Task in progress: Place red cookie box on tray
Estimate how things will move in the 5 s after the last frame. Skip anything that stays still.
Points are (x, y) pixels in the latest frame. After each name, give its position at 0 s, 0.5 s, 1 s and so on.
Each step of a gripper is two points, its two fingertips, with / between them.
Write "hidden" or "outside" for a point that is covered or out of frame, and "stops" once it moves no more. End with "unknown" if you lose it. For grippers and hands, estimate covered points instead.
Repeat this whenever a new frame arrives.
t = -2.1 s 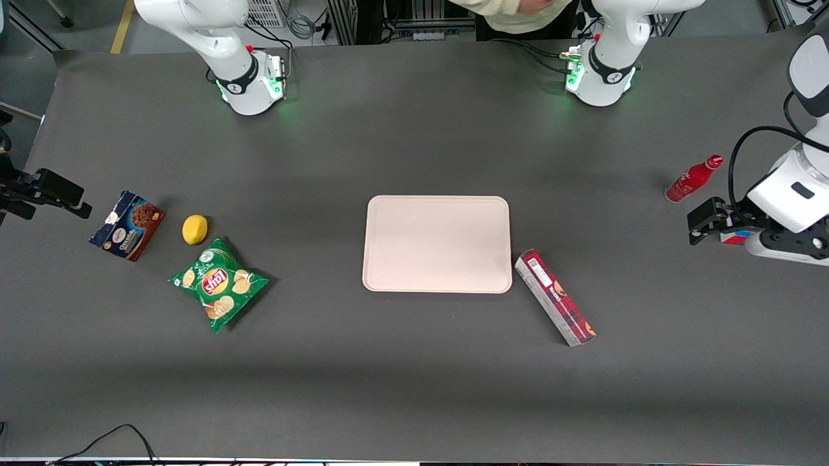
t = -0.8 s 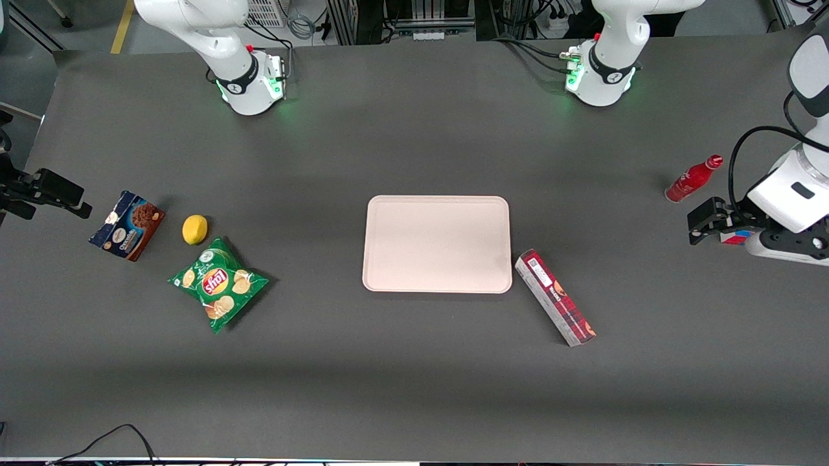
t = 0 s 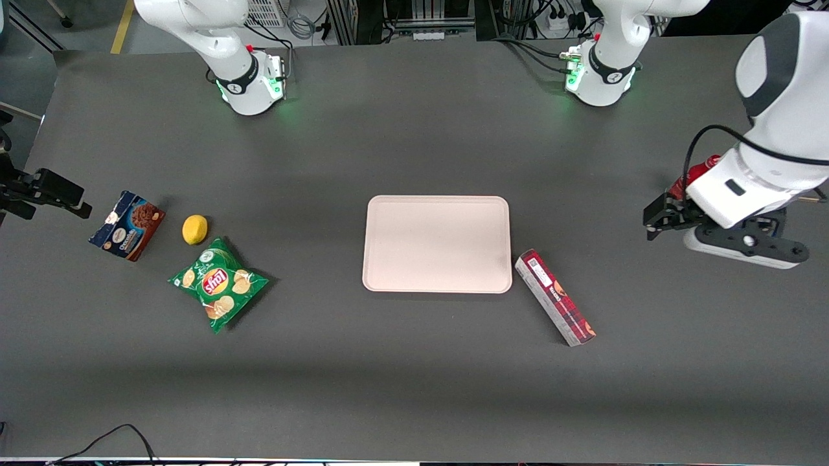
red cookie box: (554, 298) (554, 298) (554, 298) (554, 298) (554, 298) (554, 298) (554, 298) (553, 299) (558, 302) (594, 278) (624, 252)
gripper: (651, 236)/(706, 248) (609, 253)/(656, 246) (574, 281)/(608, 258) (559, 299)/(589, 277) (550, 309)/(580, 289) (546, 310)/(575, 291) (539, 310)/(567, 292) (544, 306)/(555, 299) (546, 312)/(558, 305) (584, 293)/(600, 288) (623, 260)/(642, 256)

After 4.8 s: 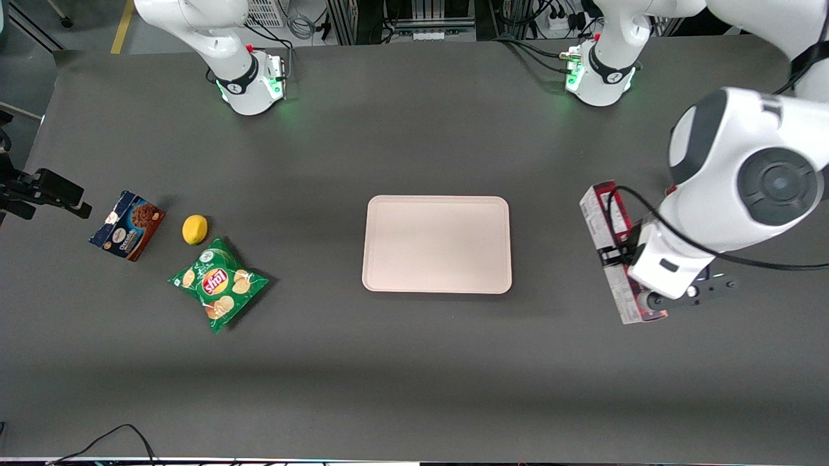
red cookie box: (622, 252) (625, 251) (565, 243) (505, 242) (499, 241) (493, 245) (491, 239) stops
gripper: (610, 261)/(629, 256) (613, 258)/(632, 256) (548, 250)/(566, 250) (494, 247)/(510, 247) (487, 246)/(502, 246) (480, 250)/(494, 250) (479, 244)/(492, 244) (479, 242)/(492, 242) (479, 241)/(493, 241) (475, 240)/(498, 241) (471, 240)/(504, 240)

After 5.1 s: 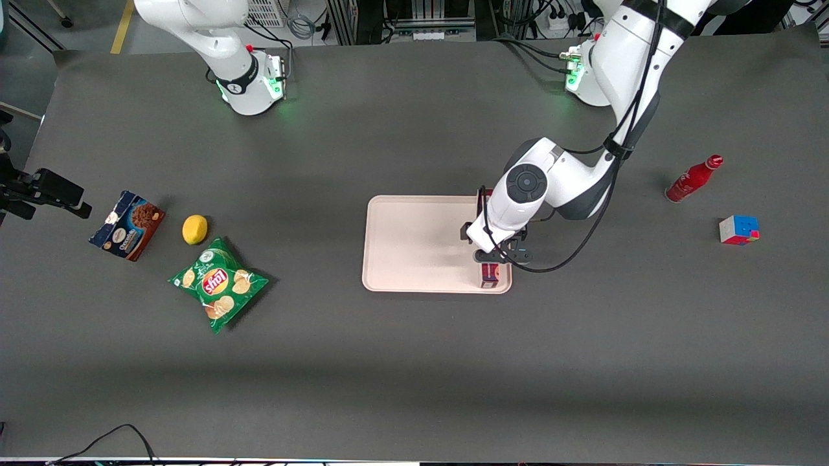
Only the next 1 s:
gripper: (471, 240)/(505, 240) (471, 245)/(507, 246) (496, 223)/(538, 225)

